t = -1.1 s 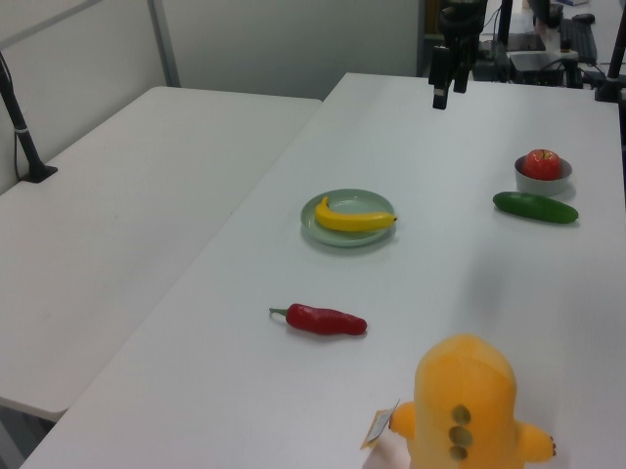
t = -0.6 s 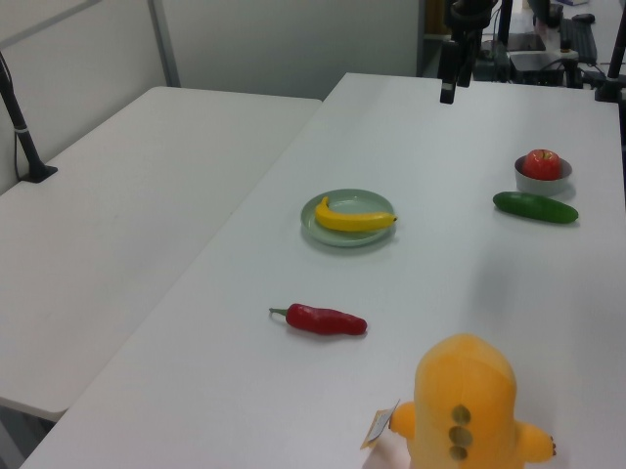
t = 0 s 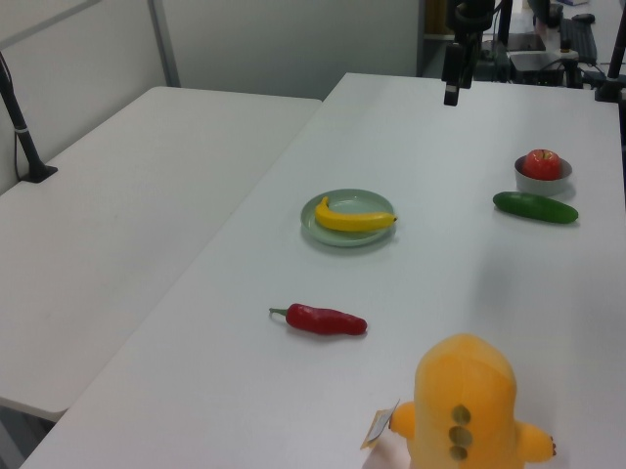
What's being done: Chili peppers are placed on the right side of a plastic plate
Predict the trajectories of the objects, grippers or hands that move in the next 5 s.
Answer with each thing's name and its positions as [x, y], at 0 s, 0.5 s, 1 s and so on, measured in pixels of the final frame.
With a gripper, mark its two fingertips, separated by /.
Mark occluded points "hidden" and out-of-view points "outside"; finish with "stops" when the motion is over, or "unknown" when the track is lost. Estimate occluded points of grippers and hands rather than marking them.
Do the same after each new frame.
red chili pepper: [323, 320] [323, 320] [323, 320] [323, 320] [323, 320] [323, 320] [323, 320] [324, 319] [327, 312] [322, 275] [331, 193]
gripper: [465, 89]/[451, 105] [467, 90]/[454, 106] [438, 128]/[419, 144] [396, 178]/[371, 192] [363, 227]/[338, 246] [350, 278]/[326, 306] [345, 287]/[320, 316] [339, 306]/[316, 335] [330, 314]/[319, 328] [319, 280]/[307, 292] [333, 195]/[323, 206]

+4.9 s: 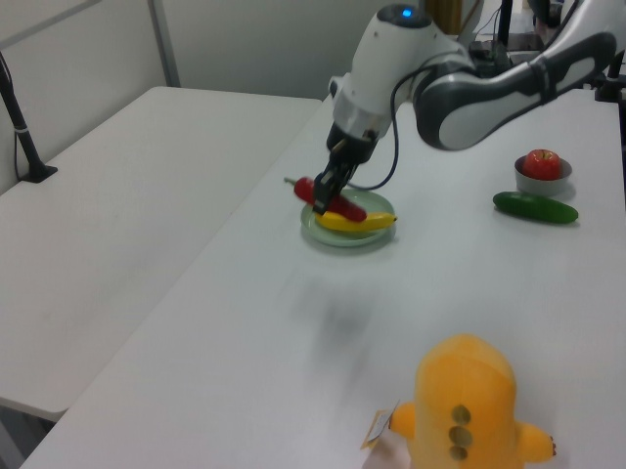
red chili pepper: [328, 199] [346, 165] [359, 146] [367, 149] [369, 164] [366, 174] [363, 182] stops
gripper: [328, 204]/[317, 214] [348, 166]/[339, 177] [364, 145]/[357, 156] [371, 147]/[366, 159] [374, 169]/[370, 181] [368, 166]/[363, 177] [370, 156]/[358, 181] [374, 130]/[360, 156] [402, 111]/[386, 133] [443, 110]/[430, 136] [477, 65]/[457, 84]

